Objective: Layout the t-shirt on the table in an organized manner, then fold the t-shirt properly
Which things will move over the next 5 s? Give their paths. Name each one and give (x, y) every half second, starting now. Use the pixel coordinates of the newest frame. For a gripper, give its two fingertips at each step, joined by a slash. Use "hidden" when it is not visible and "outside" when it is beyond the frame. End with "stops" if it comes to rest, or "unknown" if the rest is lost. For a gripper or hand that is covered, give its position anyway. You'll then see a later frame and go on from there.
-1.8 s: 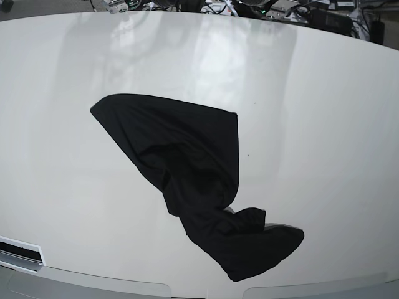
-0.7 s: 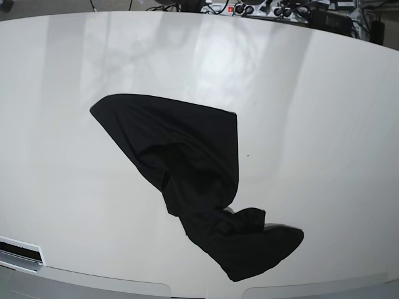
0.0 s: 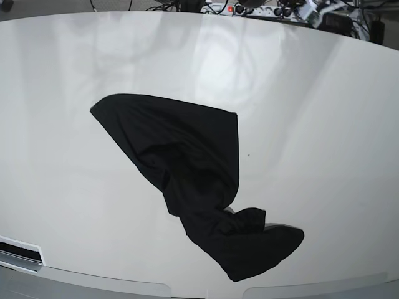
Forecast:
black t-shirt: (198, 178) (198, 178) (198, 178) (201, 177) (215, 171) (247, 156) (248, 153) (248, 151) (248, 150) (245, 148) (231, 141)
robot's left gripper: outside (306, 61)/(305, 60) (312, 116)/(312, 116) (305, 117)/(305, 117) (303, 125)/(303, 125) (292, 118)/(275, 107) (281, 111)/(280, 111) (279, 106)/(278, 105) (279, 104)/(277, 104) (271, 100)/(270, 100) (278, 103)/(277, 102)
robot's right gripper: outside (116, 39)/(115, 40) (141, 106)/(125, 116) (130, 135)/(118, 141) (194, 86)/(193, 87) (279, 53)/(266, 73) (260, 107)/(245, 128) (232, 193)/(213, 208) (219, 211)/(200, 217) (220, 198)/(219, 199) (146, 185)/(144, 185)

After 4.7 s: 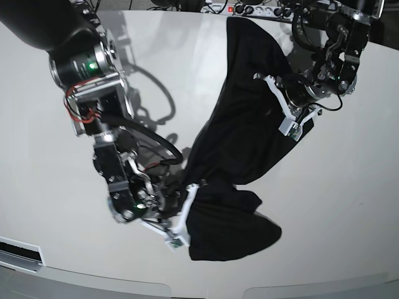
black t-shirt: (244, 147) (223, 138) (257, 132) (257, 133) (250, 134) (228, 131) (209, 127) (208, 140) (228, 154) stops
robot's left gripper: (272, 100)/(271, 99) (293, 109)/(292, 108) (347, 127)/(346, 126) (337, 119)/(336, 119) (333, 121)/(332, 120) (327, 134)/(326, 133) (351, 156)/(350, 155) (345, 146)/(344, 145) (349, 159)/(348, 159) (351, 156)/(350, 156) (337, 155)/(336, 155)
robot's right gripper: (191, 207)/(189, 208) (125, 155)/(123, 156) (132, 153)/(114, 159) (147, 169)/(131, 174) (140, 169)/(138, 170) (95, 195)/(92, 196) (56, 165)/(53, 167) (55, 159)/(52, 161) (94, 214)/(76, 218) (134, 194)/(124, 206) (168, 113)/(157, 123)

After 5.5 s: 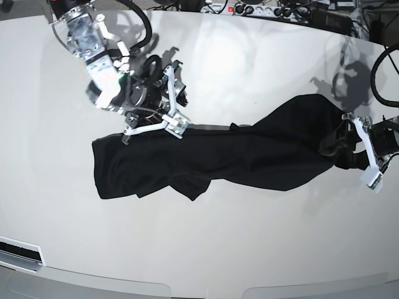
black t-shirt: (229, 151) (229, 152) (229, 153) (227, 156) (225, 158) (226, 158) (216, 156) (211, 155) (210, 154) stops
robot's left gripper: (344, 164)/(329, 152) (351, 170)/(336, 159) (336, 134)/(325, 122) (319, 108)/(303, 96) (301, 111)/(284, 99) (310, 108)/(310, 108) (356, 136)/(356, 135) (327, 112)/(315, 98) (343, 118)/(330, 105) (356, 131)/(345, 116) (345, 136)/(345, 135)
robot's right gripper: (188, 105)/(174, 125) (176, 115)/(161, 133) (166, 126)/(164, 128) (165, 128)/(164, 130) (164, 127)/(163, 129) (155, 146)/(154, 148) (117, 168)/(116, 170) (114, 161)/(113, 163) (117, 143)/(115, 145) (121, 142)/(119, 143) (124, 141)/(122, 143)

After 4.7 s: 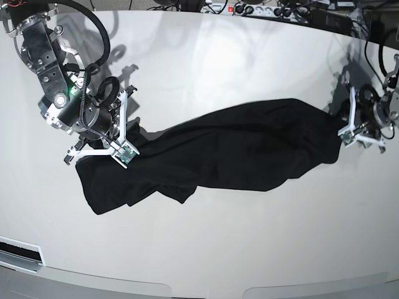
black t-shirt: (211, 154) (207, 158) (204, 155) (197, 150) (185, 142) (171, 121) (157, 235) (111, 212) (110, 197) (107, 200) (103, 198)
robot's left gripper: (353, 135)/(344, 120) (347, 140)/(347, 139) (359, 150)/(359, 149) (371, 150)/(371, 149) (365, 151)/(364, 150) (344, 92)/(344, 91) outside (353, 165)/(353, 165) (337, 160)/(337, 160) stops
robot's right gripper: (123, 142)/(121, 143) (124, 141)/(122, 143) (117, 131)/(116, 133) (76, 125)/(75, 127) (70, 118)/(69, 120) (104, 68)/(103, 71) (9, 253)/(6, 254) (69, 163)/(67, 165) (101, 81)/(100, 84) (11, 182)/(9, 183) outside

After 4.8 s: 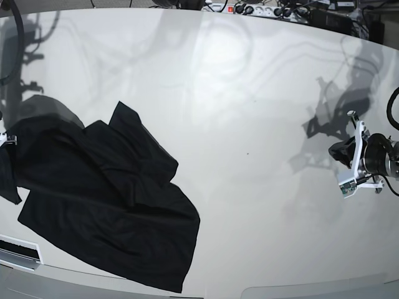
black t-shirt: (105, 199) (102, 196) (104, 194) (106, 193) (123, 180) (141, 168) (147, 164) stops
robot's left gripper: (338, 159)/(337, 159) (337, 159)/(336, 159) (336, 159)/(336, 159) (336, 159)/(336, 159) (328, 159)/(328, 159) (313, 152)/(313, 151) (249, 106)/(248, 105) (233, 65)/(233, 65) (251, 72)/(251, 71) (201, 74)/(201, 74) (216, 77)/(215, 77)
robot's right gripper: outside outside (78, 186)/(77, 186) (139, 143)/(138, 143) (245, 62)/(245, 63) (204, 139)/(203, 140) (87, 145)/(86, 146) (87, 118)/(86, 119) (82, 117)/(81, 117) (80, 116)/(79, 116) (77, 106)/(76, 107)

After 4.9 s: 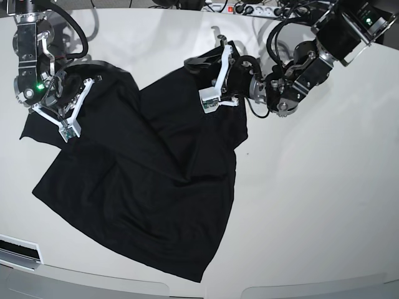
black t-shirt: (147, 164) (151, 163) (154, 163) (155, 164) (152, 165) (145, 164) (145, 165) (144, 165) stops
robot's left gripper: (207, 74)/(207, 74) (264, 87)/(264, 87) (245, 99)/(245, 99) (219, 95)/(214, 86) (244, 91)/(244, 91) (284, 88)/(284, 87) (257, 96)/(253, 76) (238, 86)/(238, 86) (292, 108)/(292, 107) (281, 116)/(275, 94) (262, 117)/(261, 116)
robot's right gripper: (84, 107)/(84, 107) (48, 105)/(47, 105) (57, 105)/(57, 105) (75, 103)/(59, 108) (71, 108)/(70, 108) (39, 98)/(38, 98) (41, 99)/(40, 99) (41, 99)/(40, 99) (45, 99)/(44, 99) (51, 98)/(50, 99) (52, 99)/(51, 99)

